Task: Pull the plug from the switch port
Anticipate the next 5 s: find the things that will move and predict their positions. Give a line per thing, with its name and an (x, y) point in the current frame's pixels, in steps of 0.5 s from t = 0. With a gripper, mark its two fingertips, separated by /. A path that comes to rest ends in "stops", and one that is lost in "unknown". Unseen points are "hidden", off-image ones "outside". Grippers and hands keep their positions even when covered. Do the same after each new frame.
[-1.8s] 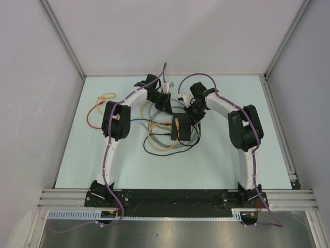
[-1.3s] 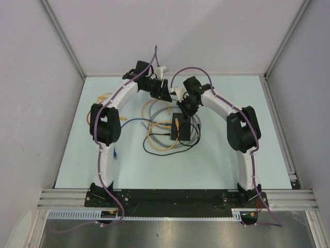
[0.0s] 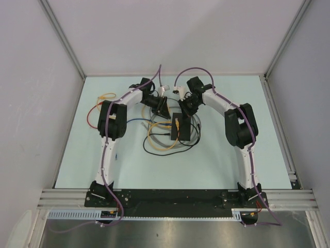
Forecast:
robot's left gripper: (169, 118)/(171, 118) (171, 119)/(172, 119) (171, 122)/(172, 121) (171, 122)/(172, 121) (171, 122)/(172, 122) (172, 122)/(172, 122) (172, 122)/(172, 122) (174, 119)/(174, 119) (173, 114)/(175, 112) (166, 110)/(168, 110) (168, 118)/(170, 118)

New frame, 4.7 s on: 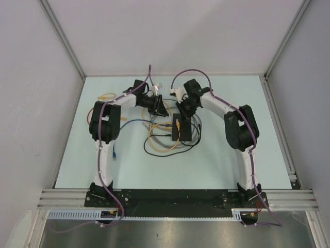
yellow ethernet cable: (164, 135) (164, 135) (164, 135) (164, 135) (164, 135) (164, 135) (164, 136) (164, 137) (163, 137) (162, 136) (148, 118)
robot's left gripper: (166, 115)/(169, 115) (169, 119)/(171, 119) (171, 122)/(172, 121) (171, 123)/(173, 123) (172, 123)/(172, 123) (172, 123)/(172, 123) (172, 123)/(172, 123) (170, 124)/(170, 124) (169, 125)/(169, 124) (167, 122)/(167, 122) (155, 95)/(155, 95)

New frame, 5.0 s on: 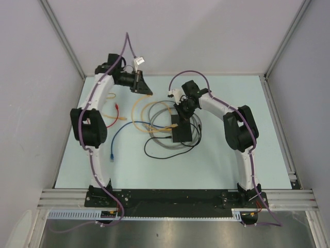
yellow ethernet cable: (147, 117) (121, 114) (115, 118) (112, 123) (114, 125) stops
robot's left gripper: (152, 94)/(153, 94) (118, 90)/(118, 90) (103, 93)/(103, 93) (99, 95)/(110, 92) (151, 107)/(157, 107) (163, 116)/(165, 115) (172, 118)/(173, 118) (173, 118)/(175, 118) (172, 123)/(173, 122) stops

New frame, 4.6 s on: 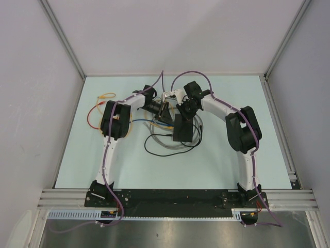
black network switch: (183, 128) (183, 128) (183, 128) (183, 129) (184, 129) (183, 128) (183, 129) (183, 129) (183, 130) (182, 129) (174, 124)
yellow ethernet cable: (158, 114) (158, 114) (158, 115) (158, 115) (158, 115) (158, 115) (157, 116) (157, 116) (156, 117) (155, 117) (153, 107)
coiled grey cable: (176, 125) (176, 125) (176, 126) (176, 126) (176, 126) (176, 126) (176, 126) (176, 126) (175, 127) (175, 127) (170, 118)
black power cable: (174, 142) (174, 142) (174, 142) (174, 143) (174, 143) (174, 143) (174, 144) (174, 143) (175, 144) (174, 144) (168, 136)
robot's left gripper: (173, 125)/(174, 124) (174, 125)/(174, 124) (173, 127)/(174, 126) (174, 127)/(174, 127) (173, 127)/(173, 127) (173, 127)/(173, 127) (172, 127)/(172, 127) (172, 127)/(172, 127) (170, 129)/(170, 129) (168, 124)/(169, 124) (157, 102)/(162, 104)

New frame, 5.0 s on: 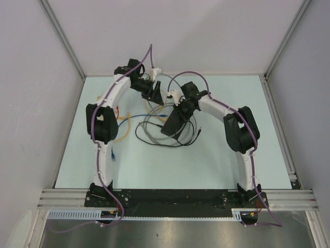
black network switch: (174, 124) (168, 123) (163, 122) stops
blue ethernet cable: (131, 127) (127, 127) (124, 127) (124, 128) (124, 128) (124, 128) (124, 128) (125, 131) (118, 131) (114, 130) (114, 130)
yellow ethernet cable: (154, 107) (146, 108) (141, 109) stops
black power cable: (168, 135) (164, 137) (161, 139) stops
robot's left gripper: (159, 103)/(164, 104) (146, 107)/(151, 110) (152, 112)/(156, 113) (163, 123)/(168, 125) (169, 112)/(173, 115) (125, 98)/(133, 103) (126, 107)/(132, 113) (126, 117)/(127, 117) (110, 116)/(110, 116) (124, 101)/(125, 102) (152, 119)/(152, 119)
robot's right gripper: (180, 121)/(180, 121) (182, 124)/(182, 124) (182, 124)/(182, 124) (187, 125)/(187, 125) (188, 122)/(188, 122) (184, 121)/(184, 121) (184, 121)/(184, 121) (184, 123)/(184, 123) (184, 123)/(184, 123) (185, 124)/(185, 124) (189, 118)/(189, 118)

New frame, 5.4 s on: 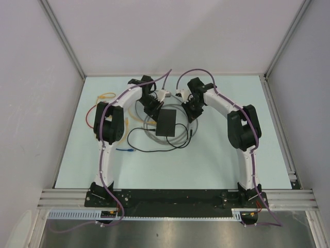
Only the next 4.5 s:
robot's left gripper: (158, 122)/(158, 122) (166, 126)/(166, 127) (153, 107)/(157, 109) (159, 112)/(162, 113) (159, 118)/(161, 118) (160, 123)/(161, 122) stops
robot's right gripper: (189, 122)/(189, 122) (190, 122)/(190, 122) (177, 111)/(177, 111) (175, 121)/(175, 121) stops

